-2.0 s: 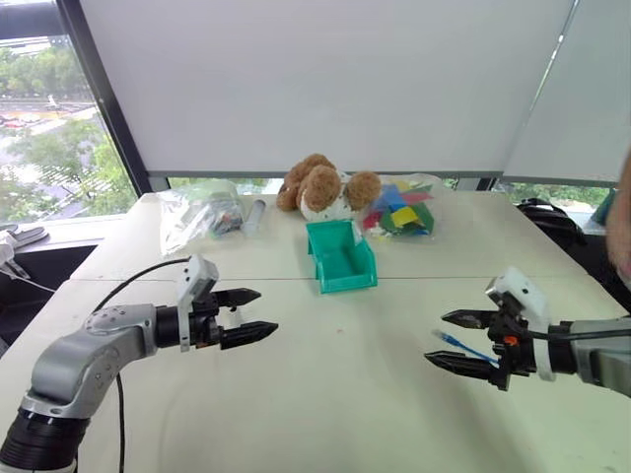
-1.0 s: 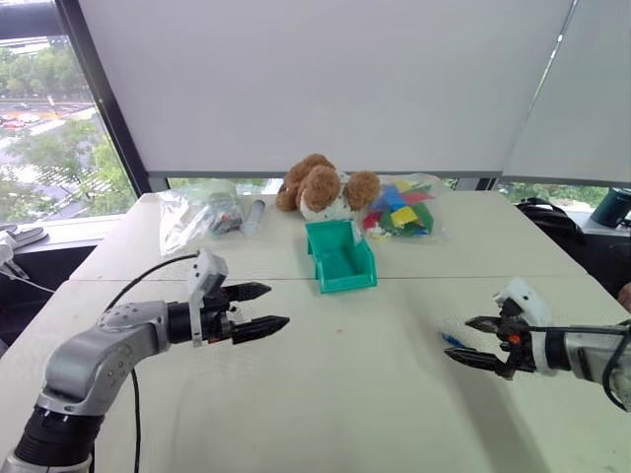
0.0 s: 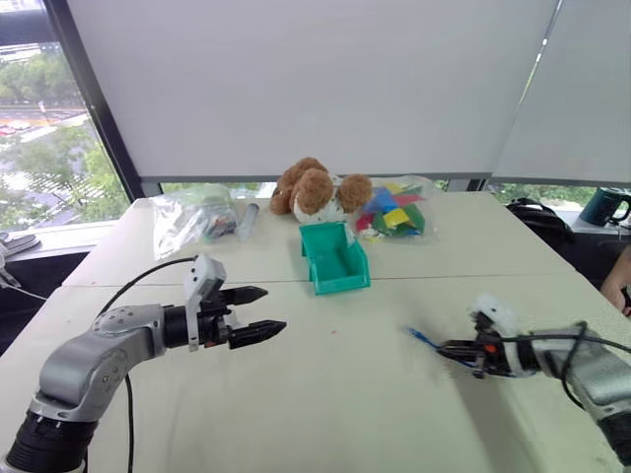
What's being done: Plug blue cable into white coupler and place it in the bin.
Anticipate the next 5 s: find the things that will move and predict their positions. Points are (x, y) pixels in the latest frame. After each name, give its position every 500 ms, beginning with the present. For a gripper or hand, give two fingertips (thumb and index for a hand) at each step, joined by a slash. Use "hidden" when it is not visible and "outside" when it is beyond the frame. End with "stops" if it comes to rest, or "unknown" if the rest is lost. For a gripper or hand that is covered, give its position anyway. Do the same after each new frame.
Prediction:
blue cable: (456, 359) (367, 363) (370, 365) (370, 365) (371, 355) (373, 330) (376, 305) (373, 296) (372, 282) (368, 251) (365, 242)
left gripper: (287, 323)/(268, 292) (274, 327)/(255, 298) (294, 370)/(286, 327) (314, 367)/(312, 338) (323, 354)/(323, 344) (324, 339)/(323, 331) (324, 324)/(323, 317) (326, 326)/(323, 316) (314, 324)/(303, 301) (258, 300)/(235, 274) (250, 305)/(231, 289)
right gripper: (436, 351)/(439, 346) (343, 366)/(345, 360) (362, 385)/(358, 339) (367, 394)/(369, 345) (363, 384)/(365, 340) (340, 350)/(342, 325) (317, 316)/(319, 310) (322, 316)/(324, 310) (318, 312)/(321, 307) (317, 300)/(320, 296) (310, 296)/(313, 292)

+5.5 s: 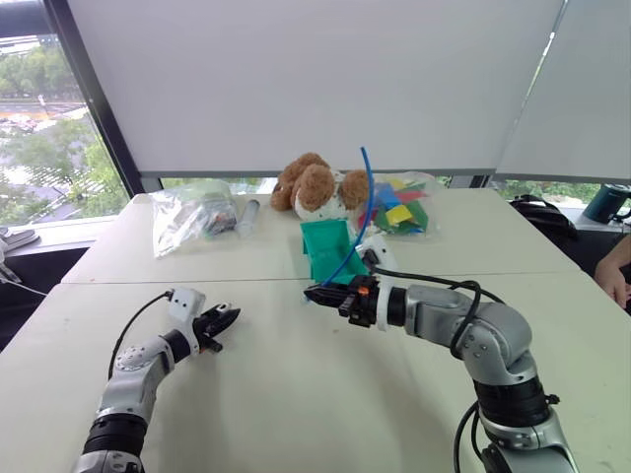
blue cable: (362, 233) (373, 243) (329, 277) (328, 290) (332, 292) (323, 302) (319, 310) (313, 312) (294, 323) (296, 321) (324, 263)
white coupler: (225, 310) (302, 333) (334, 348) (335, 347) (335, 346) (334, 347) (333, 349) (329, 352) (319, 363) (320, 364) (330, 341)
left gripper: (241, 309)/(227, 305) (317, 343)/(314, 332) (349, 359)/(345, 350) (350, 359)/(346, 349) (349, 359)/(347, 348) (348, 359)/(346, 348) (348, 360)/(345, 349) (343, 363)/(340, 352) (337, 382)/(329, 348) (308, 360)/(296, 323) (278, 332)/(257, 305)
right gripper: (303, 293)/(307, 289) (333, 306)/(336, 300) (318, 345)/(320, 339) (323, 345)/(325, 339) (331, 340)/(331, 333) (327, 344)/(328, 337) (327, 347)/(327, 340) (323, 353)/(322, 346) (315, 360)/(313, 353) (314, 359)/(312, 351) (327, 332)/(325, 323)
human hand: (629, 293)/(623, 307) (627, 287)/(618, 304) (629, 295)/(625, 309) (629, 295)/(625, 309) (629, 294)/(625, 308) (629, 293)/(623, 307) (629, 293)/(621, 309) (621, 294)/(612, 311) (615, 298)/(606, 316) (615, 301)/(606, 318) (629, 294)/(621, 311)

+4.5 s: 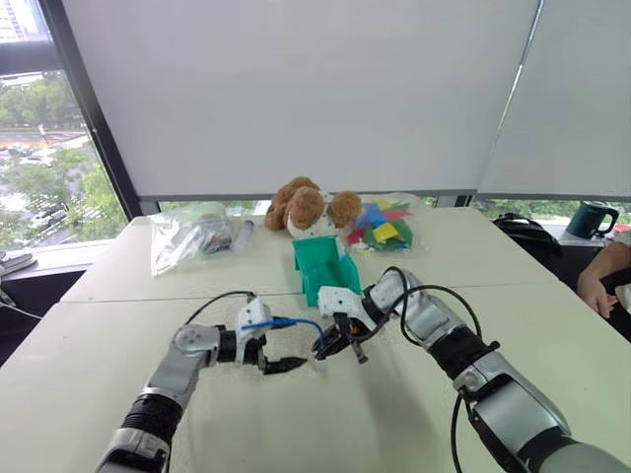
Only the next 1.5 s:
blue cable: (296, 321) (324, 263) (334, 180) (312, 208)
white coupler: (320, 364) (330, 341) (324, 253) (334, 264)
left gripper: (308, 360)/(296, 323) (278, 332)/(257, 305) (278, 326)/(255, 302) (276, 328)/(251, 304)
right gripper: (314, 359)/(312, 351) (327, 332)/(325, 323) (321, 243)/(324, 237) (320, 247)/(344, 227)
human hand: (615, 301)/(606, 318) (629, 294)/(621, 311) (629, 297)/(625, 313) (629, 298)/(627, 312)

